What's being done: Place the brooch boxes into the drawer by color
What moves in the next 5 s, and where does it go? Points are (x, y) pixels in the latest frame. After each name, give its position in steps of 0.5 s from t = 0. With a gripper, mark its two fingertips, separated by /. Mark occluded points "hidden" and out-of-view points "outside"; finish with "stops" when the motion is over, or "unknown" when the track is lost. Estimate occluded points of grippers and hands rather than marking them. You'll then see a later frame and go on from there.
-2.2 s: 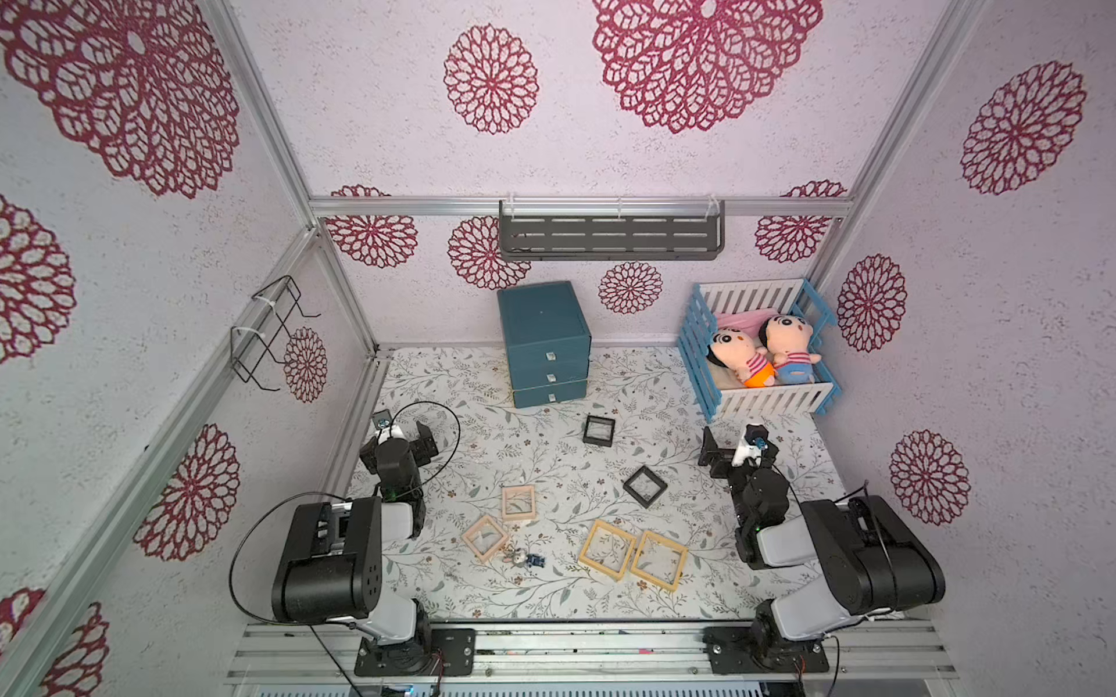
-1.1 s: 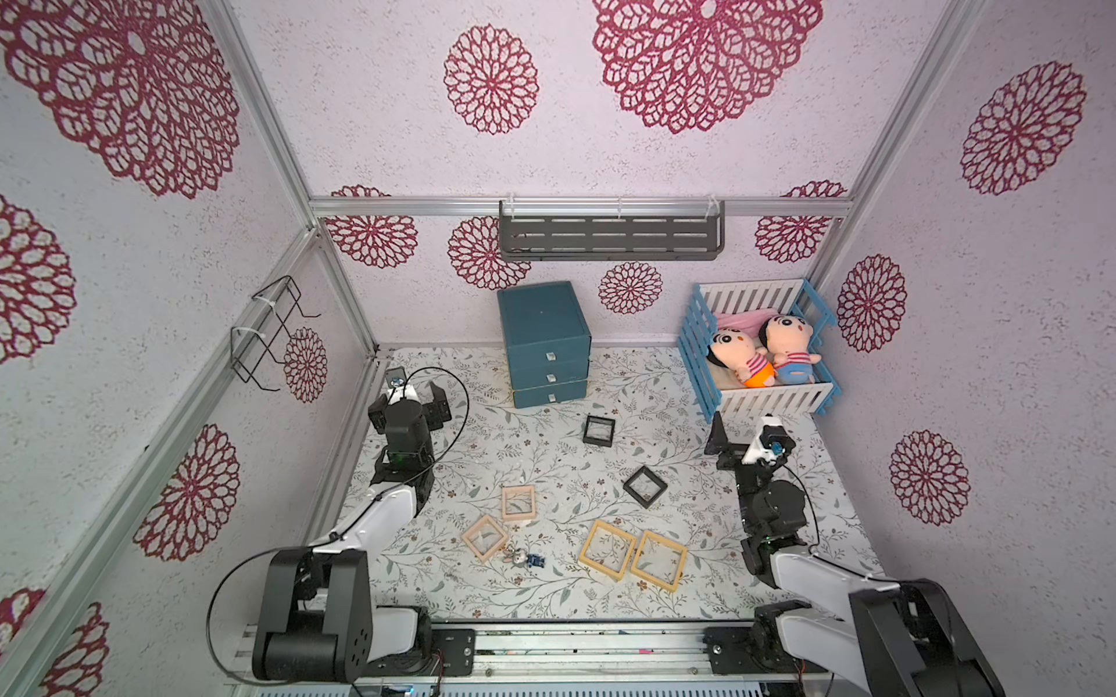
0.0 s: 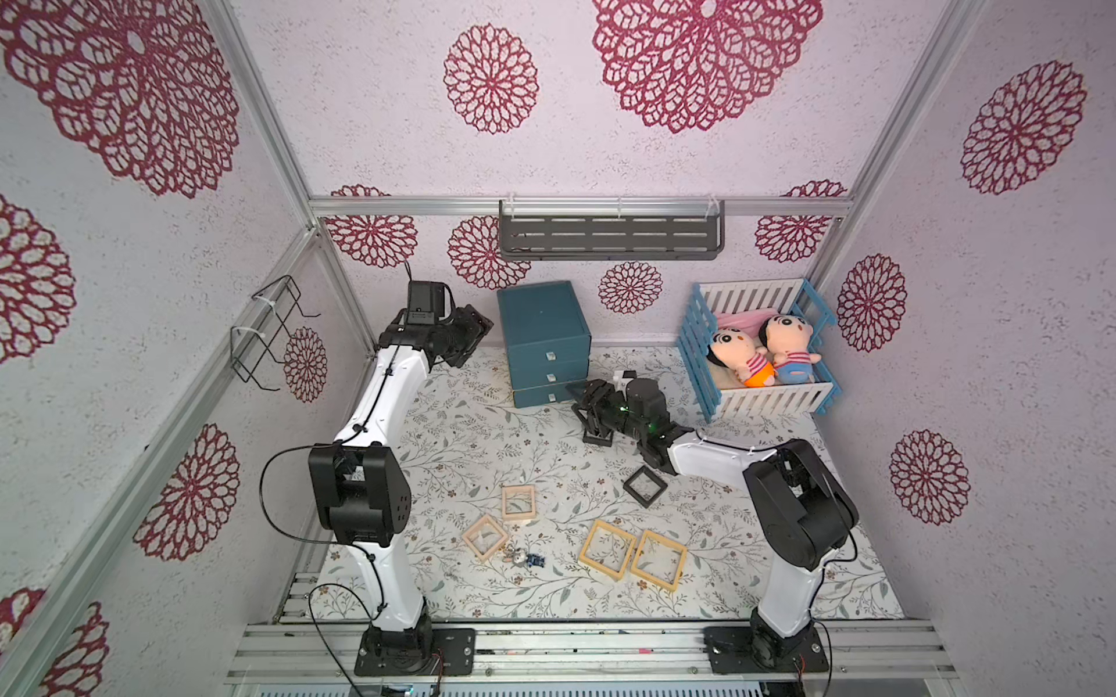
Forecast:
teal top drawer: (548, 345) (548, 345) (548, 345) (548, 345) (548, 346) (550, 357) (553, 368) stops
robot's left gripper: (474, 347)/(491, 324) (493, 346)/(508, 325) (498, 344)/(511, 327) (501, 345)/(514, 329) (502, 344)/(514, 329) (502, 344)/(514, 329) (502, 344)/(514, 329) (500, 346)/(514, 329) (492, 343)/(507, 325) (483, 363)/(502, 345) (475, 404)/(495, 386)
robot's right gripper: (568, 385)/(574, 405) (560, 365)/(560, 383) (554, 354)/(553, 369) (552, 352)/(551, 360) (551, 353)/(550, 354) (555, 373)/(555, 374) (558, 394)/(558, 395) (562, 393)/(565, 413) (610, 363)/(622, 383) (630, 394)/(654, 406) (608, 428)/(641, 433)

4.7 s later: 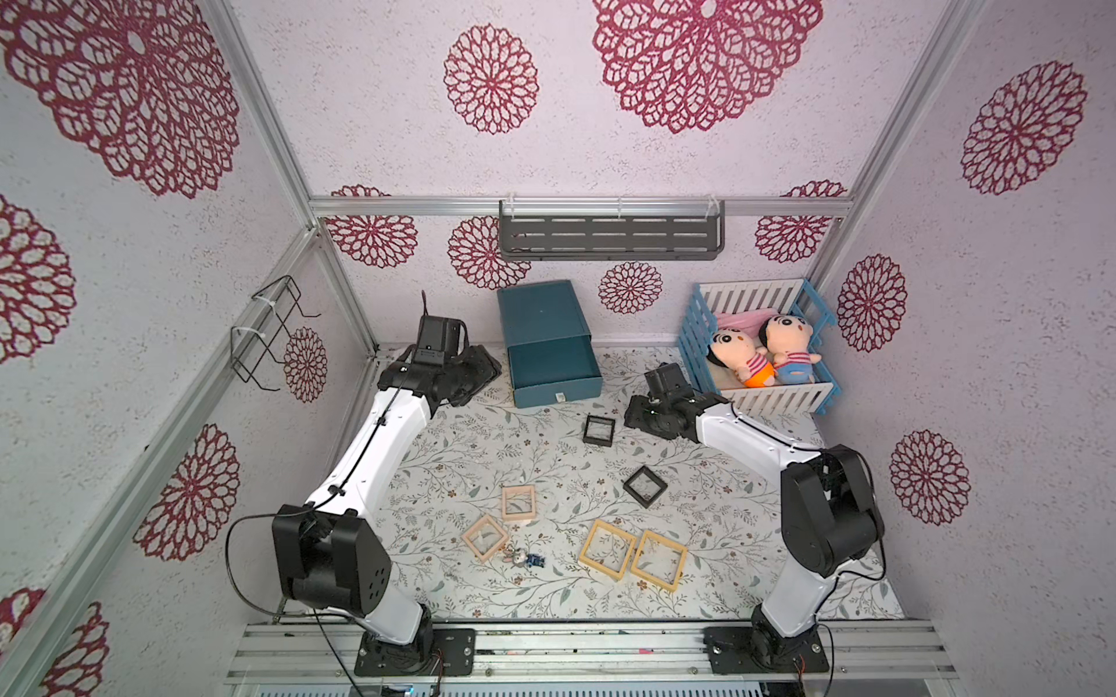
black square brooch box: (598, 430) (598, 430) (598, 430) (598, 430) (598, 430) (598, 430) (606, 435) (620, 422) (629, 391) (589, 357) (552, 348)
robot's left gripper: (481, 383)/(501, 365) (473, 412)/(493, 394) (470, 411)/(490, 393) (466, 414)/(488, 395) (465, 414)/(486, 395) (483, 457)/(500, 441) (489, 475)/(504, 460) (488, 464)/(503, 449) (474, 424)/(491, 410) (458, 416)/(478, 401) (451, 410)/(473, 395)
robot's right gripper: (625, 414)/(649, 422) (597, 453)/(636, 453) (587, 451)/(627, 452) (577, 451)/(616, 455) (579, 438)/(615, 446) (586, 438)/(614, 445) (598, 448)/(628, 452) (609, 429)/(640, 434) (621, 401)/(654, 406) (583, 361)/(615, 365) (544, 354)/(575, 356)

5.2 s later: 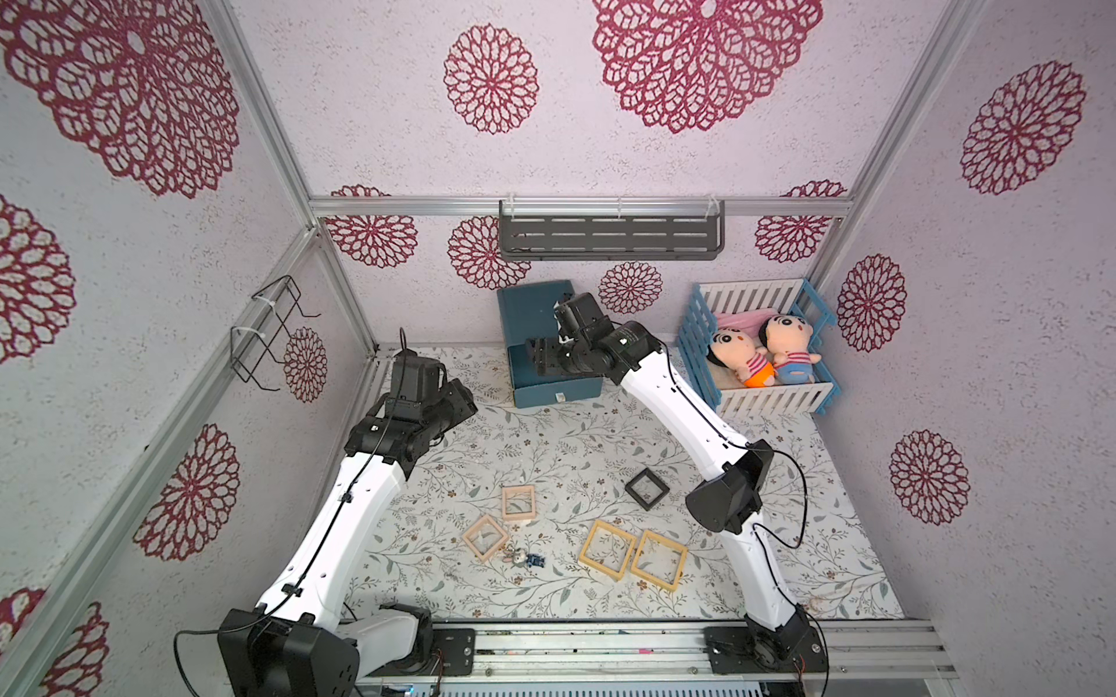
robot's left gripper: (449, 408)/(471, 394) (455, 393)/(477, 380) (470, 383)/(492, 371) (484, 380)/(506, 368) (485, 378)/(508, 367) (485, 378)/(508, 366) (486, 378)/(509, 365) (514, 408)/(537, 401) (537, 444)/(561, 444) (533, 453)/(557, 454) (532, 453)/(557, 454)
robot's right gripper: (534, 360)/(566, 361) (524, 370)/(555, 370) (521, 370)/(552, 370) (522, 369)/(551, 369) (523, 367)/(552, 368) (520, 366)/(554, 368) (524, 362)/(557, 363) (589, 351)/(632, 364) (634, 462)/(675, 488) (630, 467)/(666, 498) (632, 473)/(667, 501)

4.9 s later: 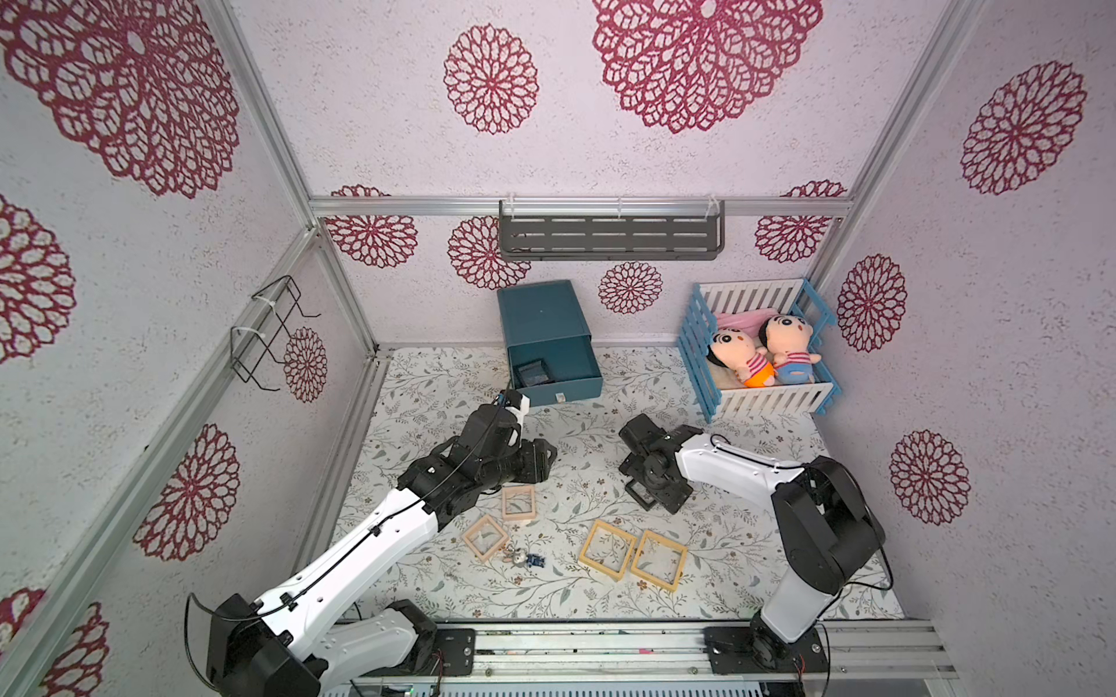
black square brooch box: (647, 490) (647, 490) (647, 490) (654, 477) (632, 416) (582, 359) (569, 362) (565, 364) (562, 364) (567, 369) (570, 371)
robot's left gripper: (532, 453)/(557, 454) (532, 453)/(557, 453) (532, 452)/(557, 453) (536, 449)/(561, 450) (520, 417)/(547, 416) (482, 396)/(512, 389) stops
robot's right gripper: (633, 473)/(669, 501) (629, 476)/(664, 504) (635, 482)/(661, 503) (642, 469)/(670, 490) (625, 400)/(661, 410) (575, 365)/(610, 364) (557, 366)/(590, 362) (557, 367)/(589, 363) (552, 368)/(588, 363) (547, 364)/(588, 359) (558, 328)/(601, 333)

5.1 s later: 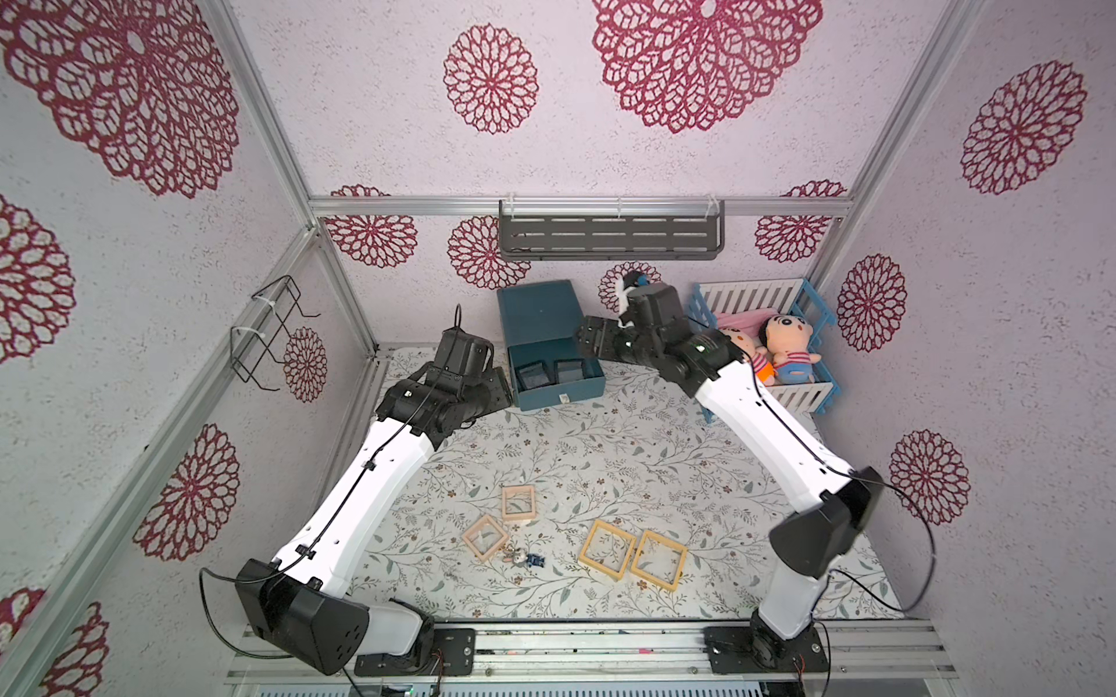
teal top drawer: (556, 371) (556, 371) (556, 371) (556, 371) (556, 371) (556, 371) (556, 371) (556, 370) (553, 363) (549, 351) (548, 346)
robot's left gripper: (479, 397)/(507, 387) (477, 390)/(503, 374) (487, 359)/(506, 340) (497, 348)/(513, 330) stops
robot's right gripper: (575, 333)/(617, 340) (597, 402)/(618, 416) (592, 403)/(596, 420) (579, 406)/(580, 423) (567, 408)/(568, 422) (567, 402)/(568, 415) (565, 395)/(564, 405) (564, 396)/(563, 397) (561, 386)/(561, 387) (553, 363)/(553, 364) (549, 353)/(549, 354)

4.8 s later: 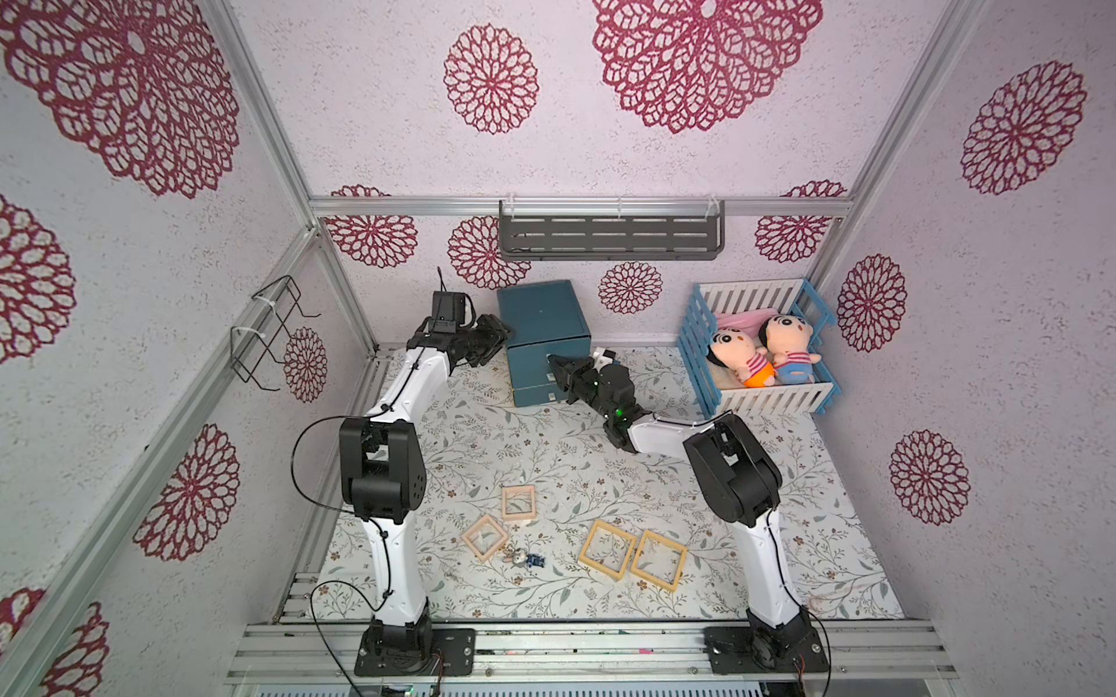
teal middle drawer: (548, 369) (548, 369) (548, 369) (548, 369) (548, 369) (548, 369) (548, 370) (549, 373) (554, 384) (558, 392) (558, 393)
robot's right gripper: (550, 356)/(550, 357) (549, 352)/(549, 355) (561, 355)/(561, 378) (567, 370)/(567, 390) (556, 370)/(557, 385) (551, 372)/(552, 382) (550, 374)/(550, 375) (553, 378)/(553, 379) (562, 405)/(562, 406) (565, 416)/(565, 418) (565, 406)/(568, 425)

